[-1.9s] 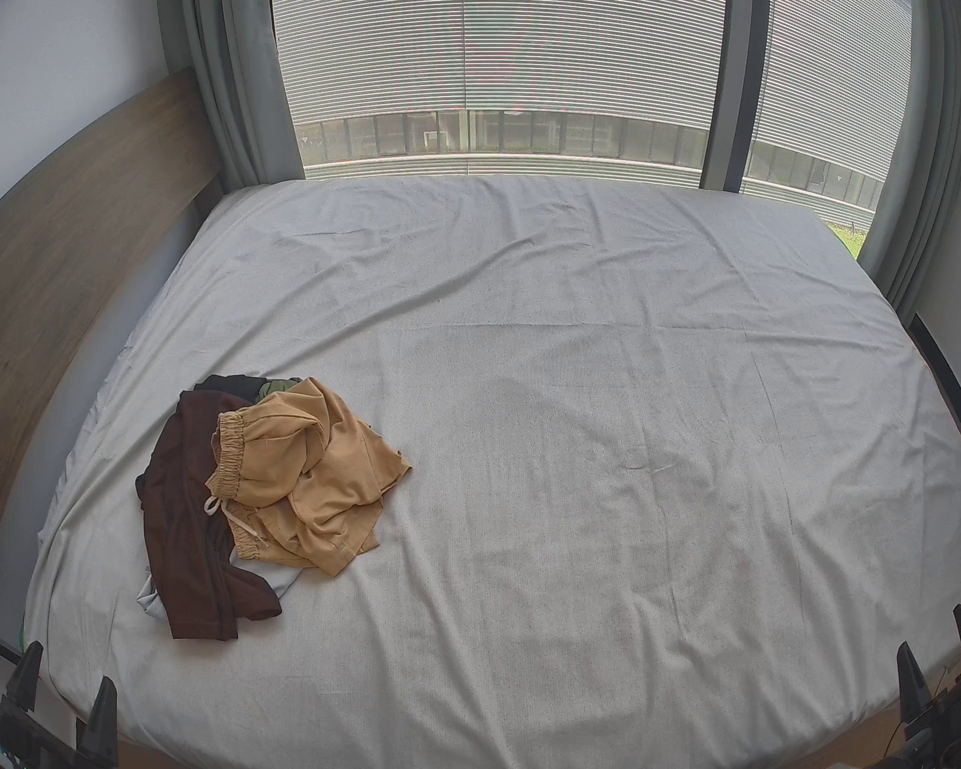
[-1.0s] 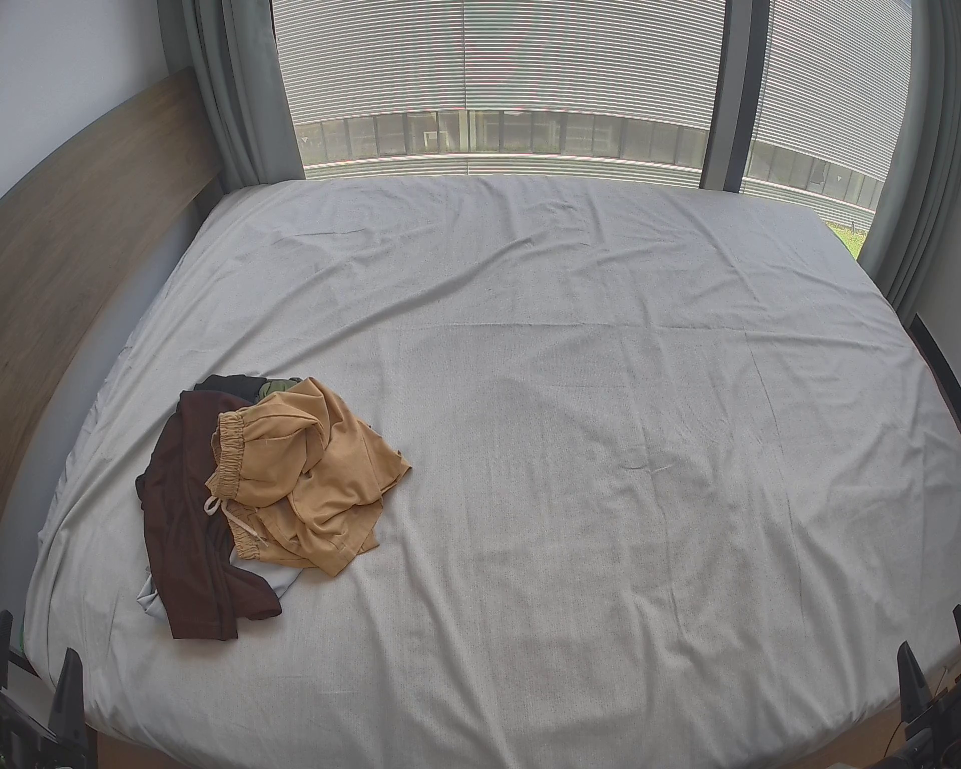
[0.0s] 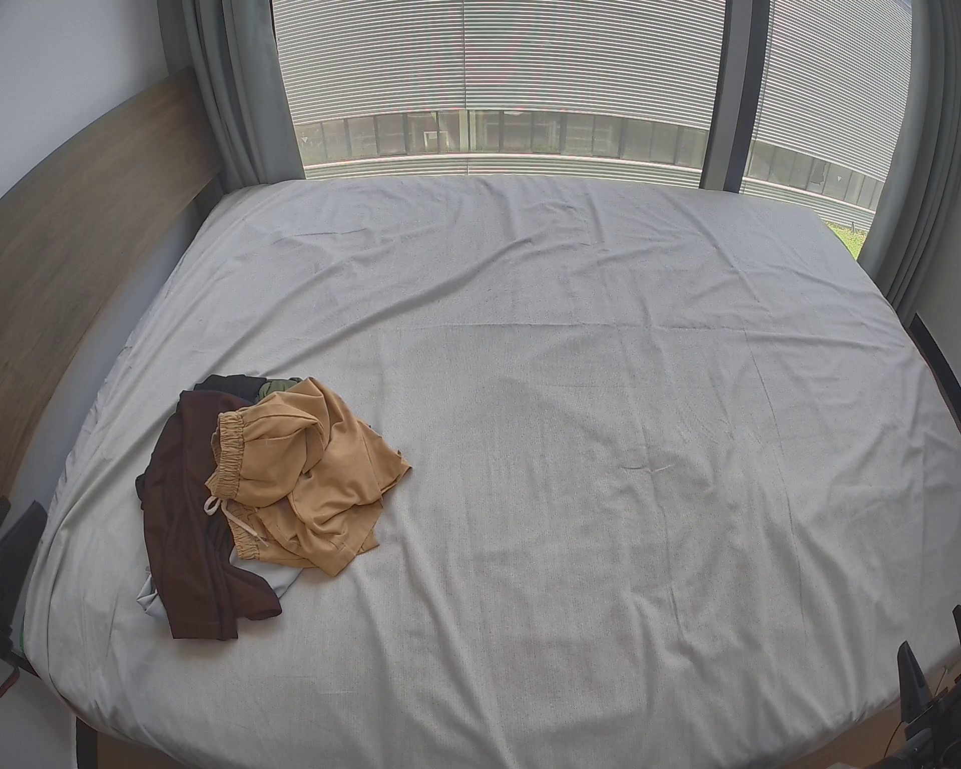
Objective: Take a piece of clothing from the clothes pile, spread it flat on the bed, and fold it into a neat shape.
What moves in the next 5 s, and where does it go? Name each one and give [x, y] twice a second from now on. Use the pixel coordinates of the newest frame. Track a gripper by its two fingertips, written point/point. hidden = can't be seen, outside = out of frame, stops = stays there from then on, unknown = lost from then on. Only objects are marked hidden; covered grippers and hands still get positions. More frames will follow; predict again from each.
robot's left gripper: [6, 497]/[38, 506] [77, 445]/[123, 432] [140, 434]/[199, 429] [149, 451]/[202, 449] [161, 461]/[213, 456] [176, 436]/[223, 420] [203, 439]/[246, 419] [224, 435]/[266, 414] [244, 434]/[287, 415] [267, 428]/[269, 427] [282, 426]/[285, 425]

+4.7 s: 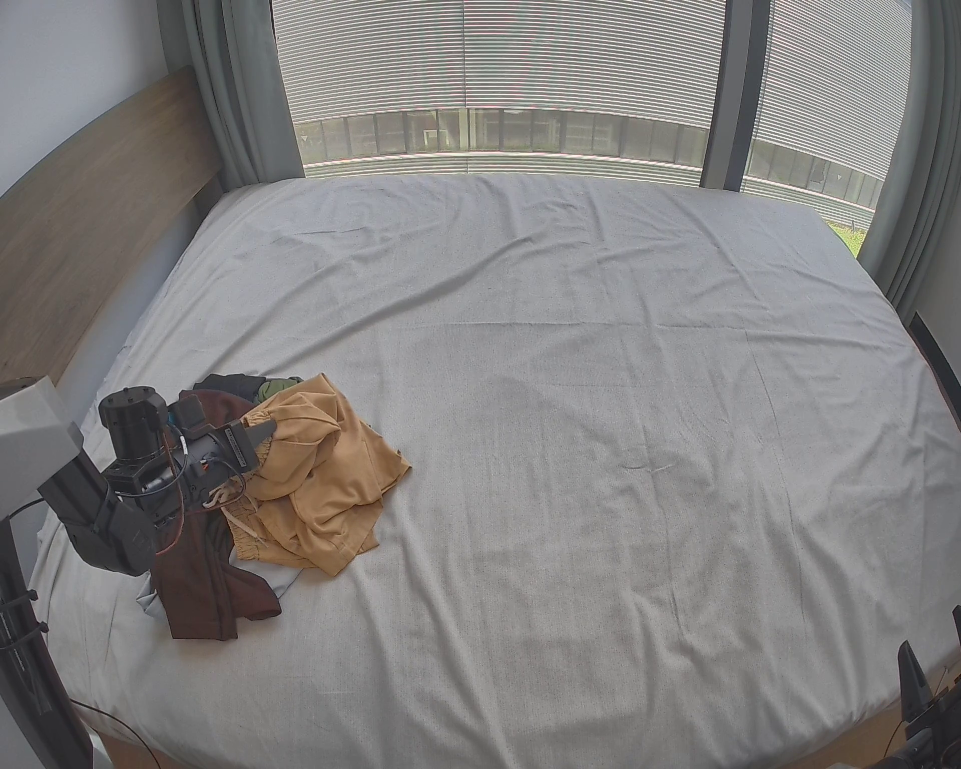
tan drawstring shorts: [309, 475] [313, 470] [318, 464] [336, 455] [361, 455] [393, 460] [451, 428] [473, 424] [472, 443] [471, 462] [469, 474]
robot's left gripper: [271, 424]/[274, 424] [289, 420]/[291, 419] [299, 372]/[301, 371] [318, 340]/[320, 339] [340, 332]/[342, 330] [369, 312]/[370, 310] [396, 216]/[396, 212] [417, 209]/[416, 204] [453, 272]/[455, 270] [457, 283]/[459, 281] [440, 311]/[442, 309]

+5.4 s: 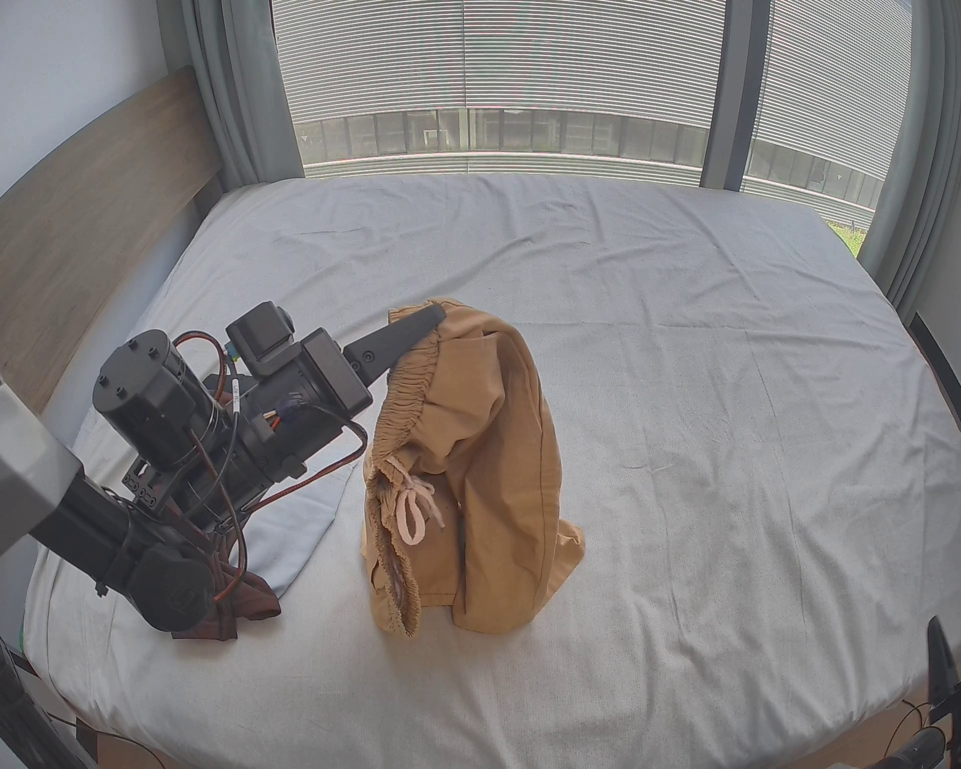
tan drawstring shorts: [466, 475] [461, 468] [455, 461] [448, 456] [446, 453] [443, 452] [441, 450] [439, 452] [438, 455] [441, 469] [446, 488]
robot's left gripper: [435, 311]/[437, 309] [421, 300]/[423, 298] [400, 284]/[402, 282] [382, 272]/[383, 269] [368, 268]/[370, 266] [364, 267]/[366, 265] [358, 262]/[360, 259] [358, 262]/[360, 260] [355, 268]/[357, 266] [368, 322]/[369, 320] [372, 383]/[374, 382]
robot's right gripper: [935, 615]/outside outside [797, 438]/[830, 437] [656, 499]/[707, 498] [600, 540]/[653, 540] [542, 578]/[596, 585] [519, 579]/[572, 586] [503, 572]/[556, 580] [529, 573]/[531, 574] [583, 551]/[585, 552] [627, 521]/[629, 521]

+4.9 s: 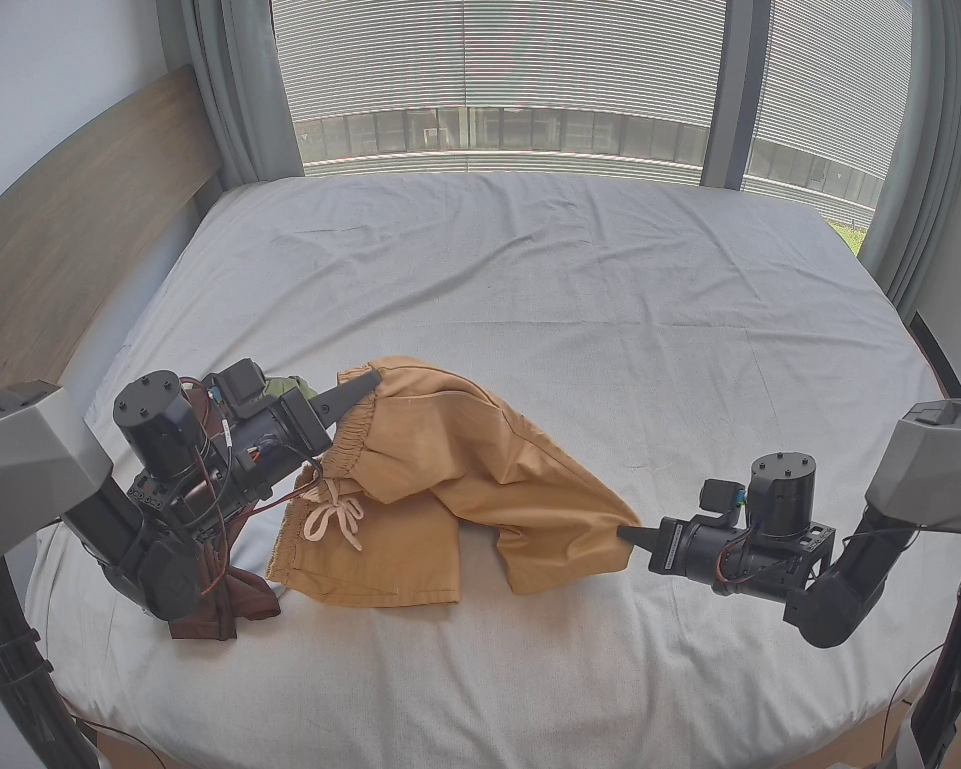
robot's left gripper: [373, 375]/[375, 374] [370, 396]/[372, 395] [372, 411]/[374, 410] [373, 406]/[375, 405] [373, 408]/[375, 407] [373, 407]/[375, 406] [372, 407]/[374, 406] [372, 407]/[374, 406] [368, 387]/[370, 386] [352, 373]/[354, 371] [347, 380]/[349, 377]
robot's right gripper: [620, 526]/[622, 526] [648, 463]/[650, 464] [644, 449]/[646, 450] [621, 500]/[638, 503] [603, 514]/[648, 528] [599, 521]/[644, 537] [624, 460]/[660, 489] [632, 456]/[654, 476] [656, 432]/[658, 434] [649, 479]/[650, 480] [613, 555]/[615, 555]

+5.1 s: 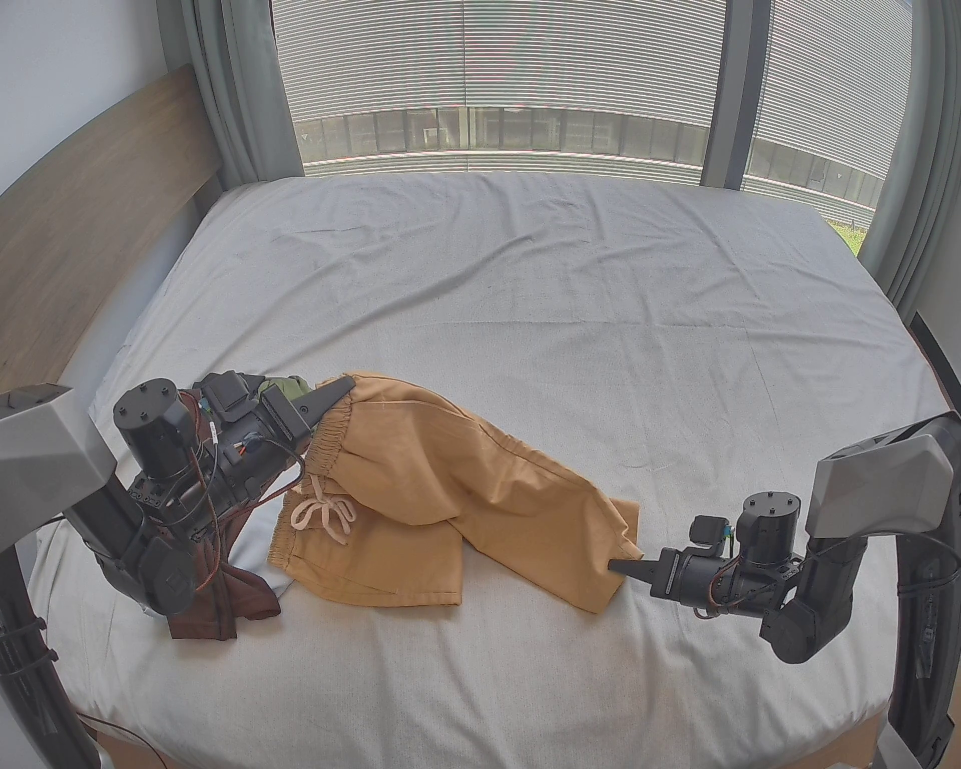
tan drawstring shorts: [441, 497] [441, 496] [443, 493] [443, 490] [452, 458] [463, 441] [474, 424] [485, 407] [507, 394] [531, 390] [549, 394]
robot's left gripper: [348, 383]/[349, 381] [350, 386]/[351, 384] [351, 386]/[352, 384] [349, 382]/[351, 380] [351, 339]/[352, 336] [346, 328]/[347, 326] [342, 299]/[343, 297] [315, 261]/[315, 258] [284, 276]/[284, 272] [296, 299]/[297, 296] [311, 328]/[312, 326]
robot's right gripper: [611, 559]/[613, 559] [598, 530]/[632, 544] [594, 501]/[624, 517] [604, 487]/[605, 488] [644, 412]/[646, 413] [669, 369]/[670, 370] [698, 325]/[699, 327] [735, 284]/[735, 285] [779, 260]/[780, 262] [795, 243]/[796, 246] [806, 218]/[806, 220]

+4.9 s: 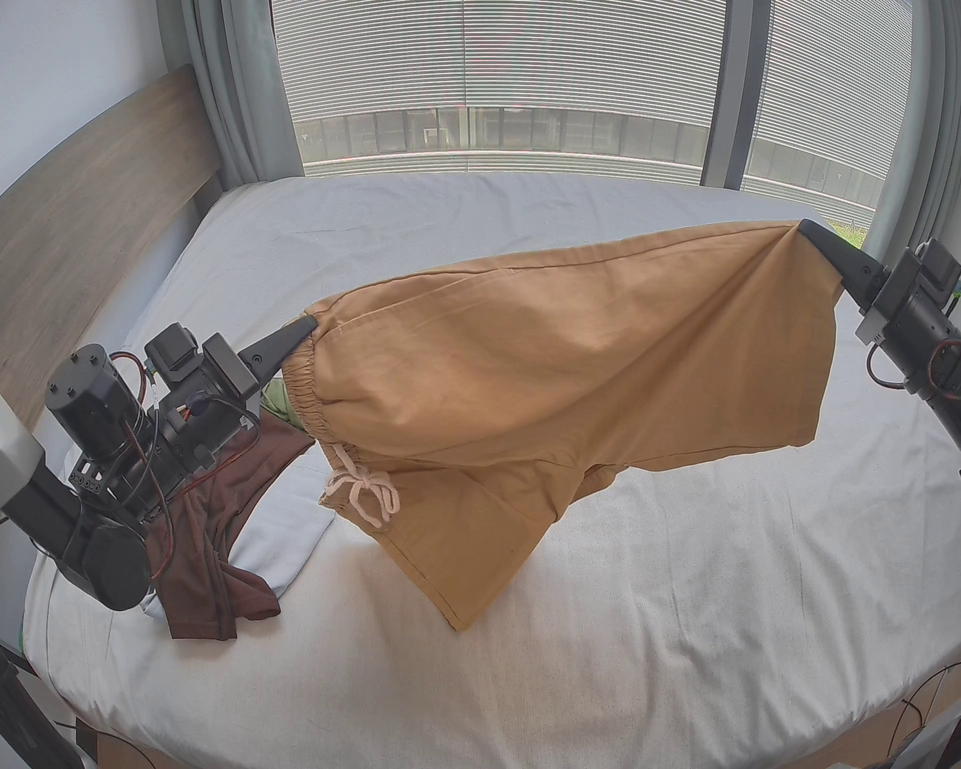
tan drawstring shorts: [553, 390] [535, 410] [512, 419] [505, 422] [503, 424] [503, 431] [505, 430] [505, 429] [504, 429] [505, 437] [502, 456]
robot's left gripper: [310, 324]/[311, 321] [288, 325]/[289, 322] [274, 318]/[275, 315] [272, 314]/[273, 312] [277, 317]/[279, 315] [299, 332]/[301, 330] [317, 327]/[319, 325] [326, 321]/[327, 319] [331, 324]/[333, 322] [328, 331]/[337, 319] [314, 348]/[340, 315]
robot's right gripper: [807, 218]/[807, 220] [773, 256]/[774, 258] [753, 287]/[754, 288] [738, 315]/[739, 317] [723, 299]/[724, 300] [695, 303]/[696, 305] [684, 303]/[685, 304] [681, 306]/[682, 307] [678, 312]/[679, 313] [675, 318]/[677, 319] [670, 301]/[698, 318]

